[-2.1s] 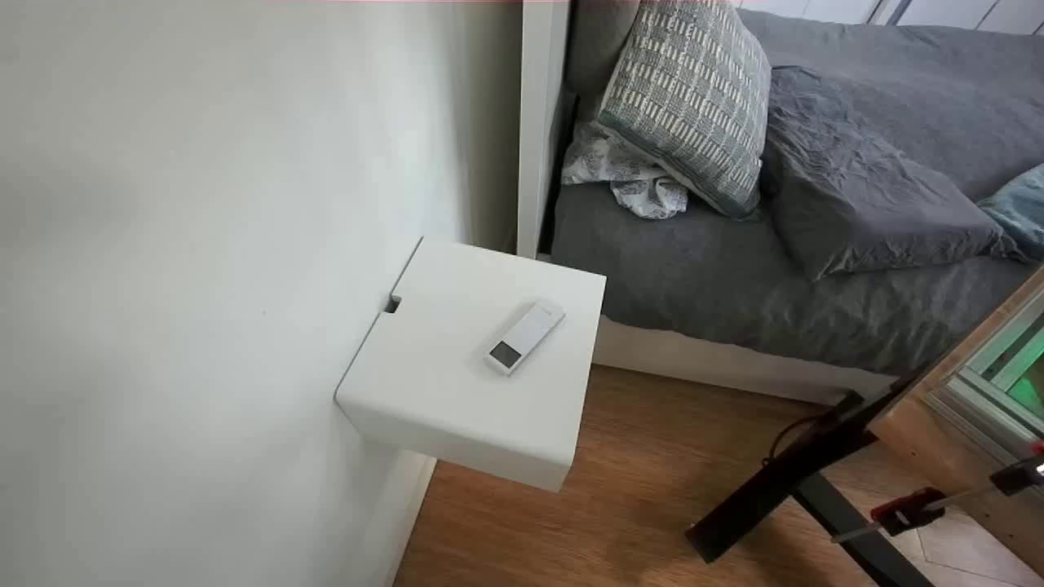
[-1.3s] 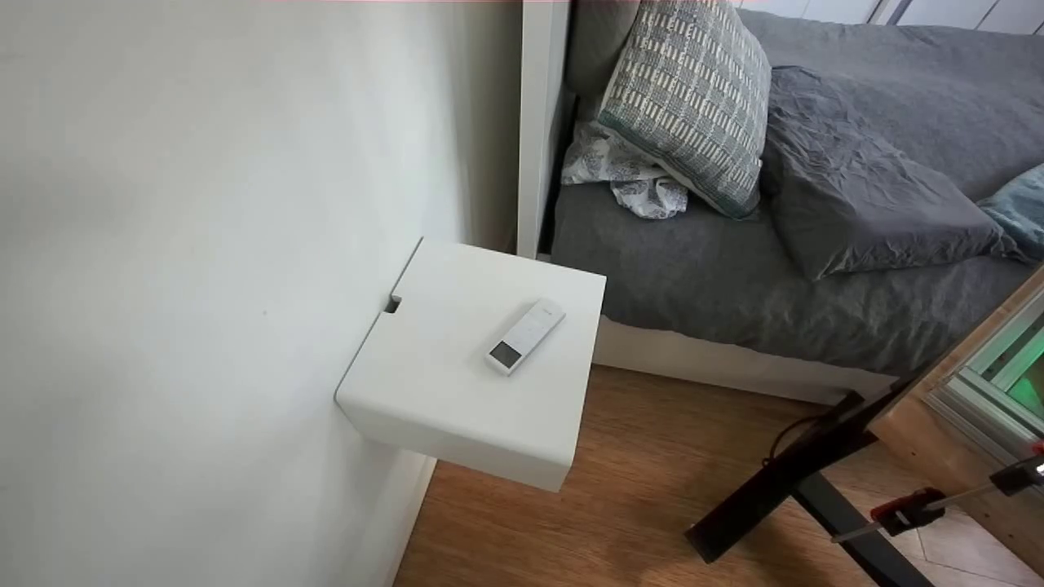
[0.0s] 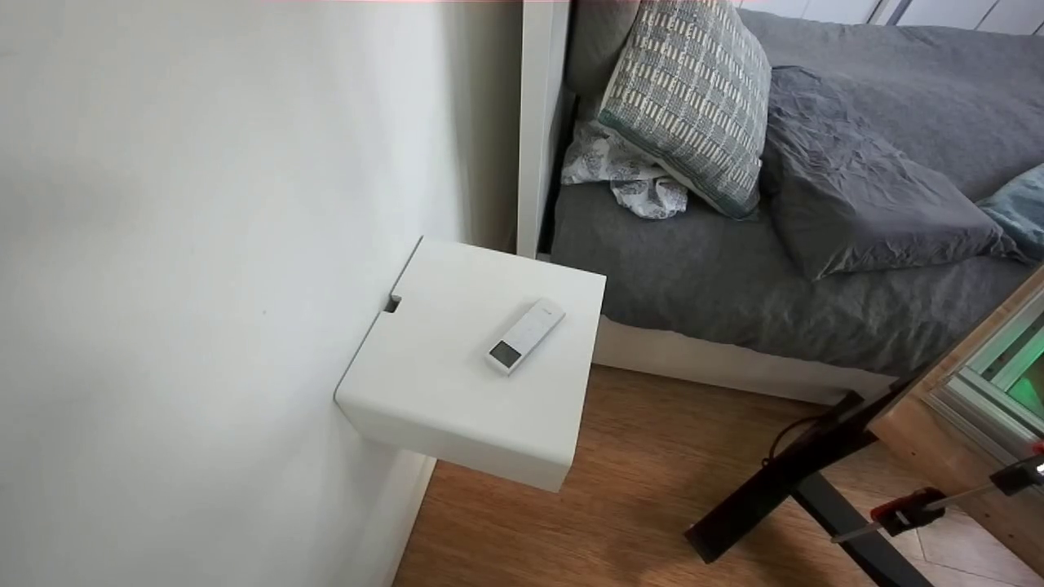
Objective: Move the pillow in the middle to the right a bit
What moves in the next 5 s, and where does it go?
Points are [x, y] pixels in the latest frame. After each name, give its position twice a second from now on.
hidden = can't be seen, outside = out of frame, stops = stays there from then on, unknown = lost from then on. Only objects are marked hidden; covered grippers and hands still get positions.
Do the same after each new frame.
green patterned pillow: [688, 98] [688, 98] [688, 98] [688, 98] [688, 98] [688, 98] [688, 97] [689, 94] [694, 89] [699, 82] [704, 67]

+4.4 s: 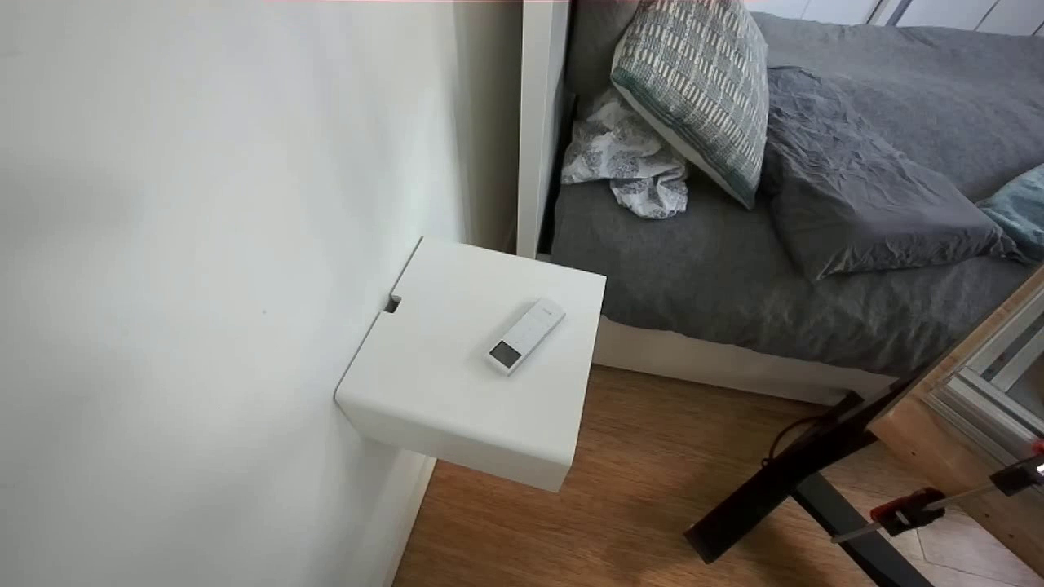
green patterned pillow: [698, 85] [703, 70] [708, 55] [713, 41] [720, 44] [723, 46] [733, 47] [735, 47] [726, 49] stops

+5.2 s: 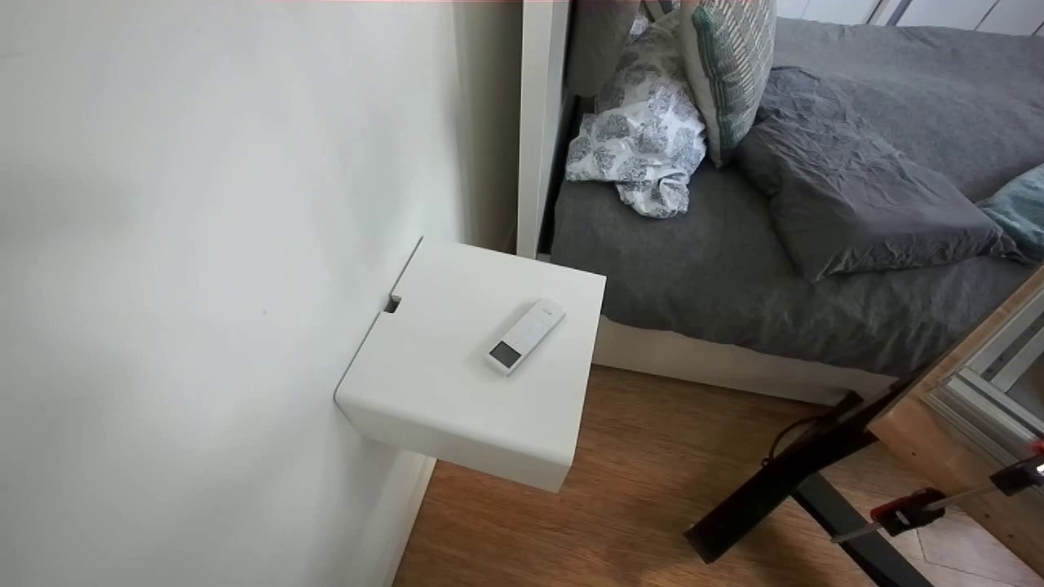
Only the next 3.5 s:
green patterned pillow: [728, 47] [728, 47] [724, 47] [719, 46] [708, 47] [706, 47] [712, 48] [721, 49]

